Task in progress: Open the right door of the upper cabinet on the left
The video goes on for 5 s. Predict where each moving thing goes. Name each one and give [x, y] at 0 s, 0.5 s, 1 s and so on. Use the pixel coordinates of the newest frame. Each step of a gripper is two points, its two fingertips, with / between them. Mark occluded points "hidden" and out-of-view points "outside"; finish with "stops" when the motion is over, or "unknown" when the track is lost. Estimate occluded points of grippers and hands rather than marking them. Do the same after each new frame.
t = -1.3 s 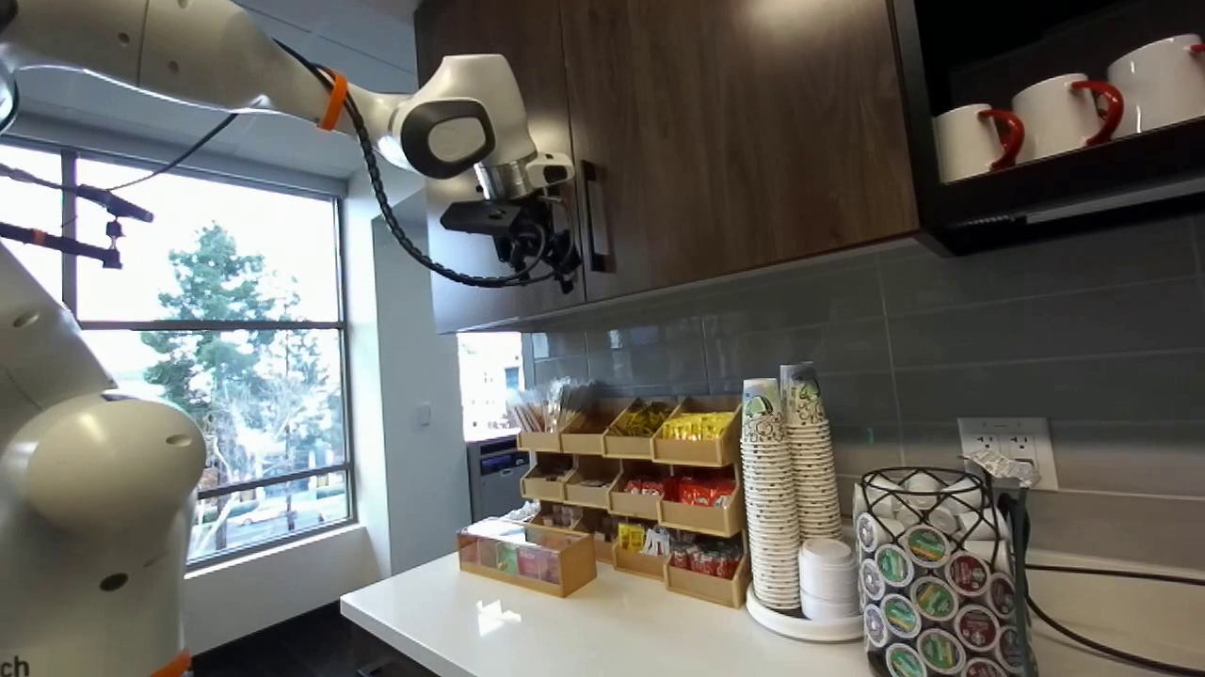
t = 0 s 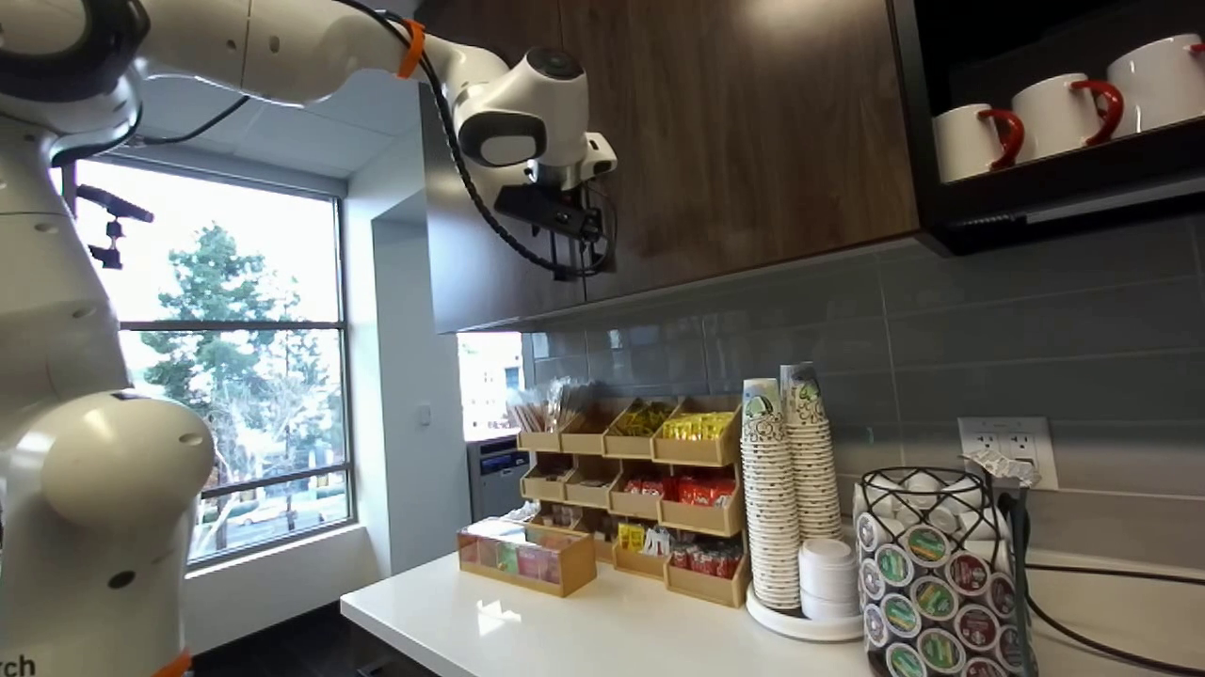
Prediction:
dark wooden cabinet door with black handle: [730, 130] [730, 130] [730, 130] [730, 130] [730, 130] [730, 130] [729, 130] [726, 130] [711, 128] [696, 127] [687, 125]
gripper: [581, 252]/[538, 238] [591, 240]/[548, 229] [598, 236]/[555, 227] [593, 241]/[563, 233] [595, 244]/[567, 237] [592, 247]/[556, 237] [589, 246]/[577, 243] [579, 244]/[569, 241] [552, 236]/[541, 233] [523, 213]/[510, 210] [511, 182]/[497, 180]

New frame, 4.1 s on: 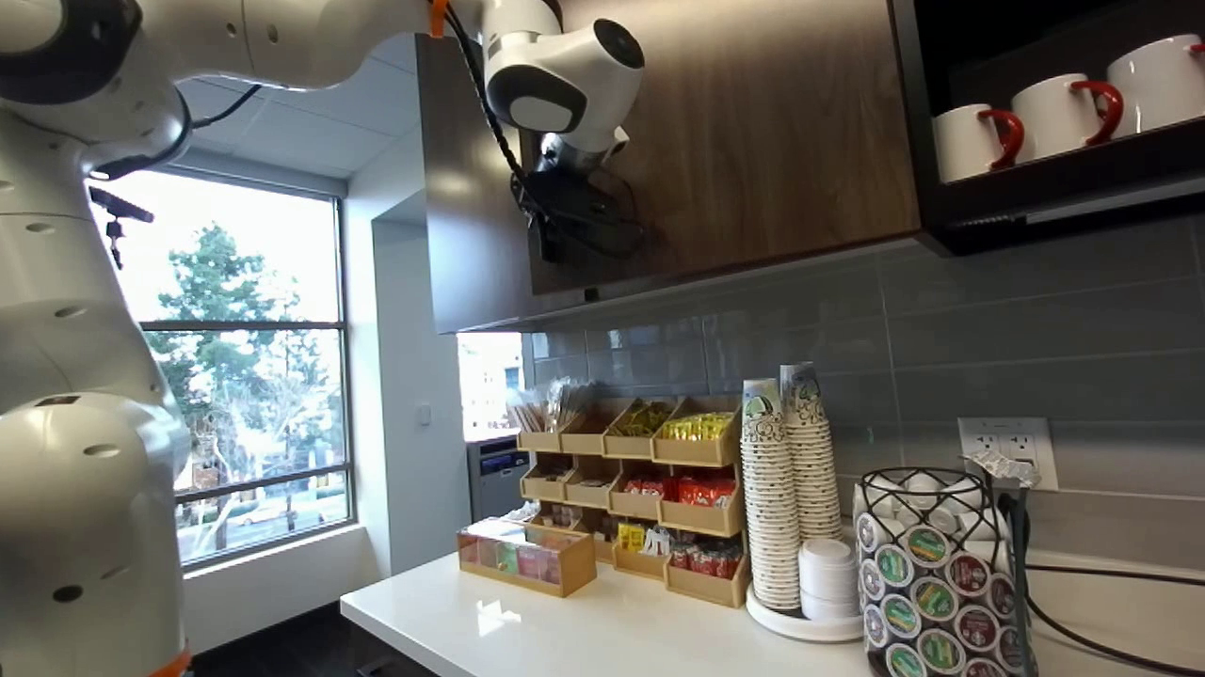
gripper: [543, 232]/[532, 229] [518, 202]/[505, 200] [510, 181]/[496, 179] [514, 180]/[500, 179] [543, 157]/[505, 157] [559, 121]/[494, 130] [524, 99]/[457, 113] [481, 97]/[418, 106] [475, 112]/[419, 120] stops

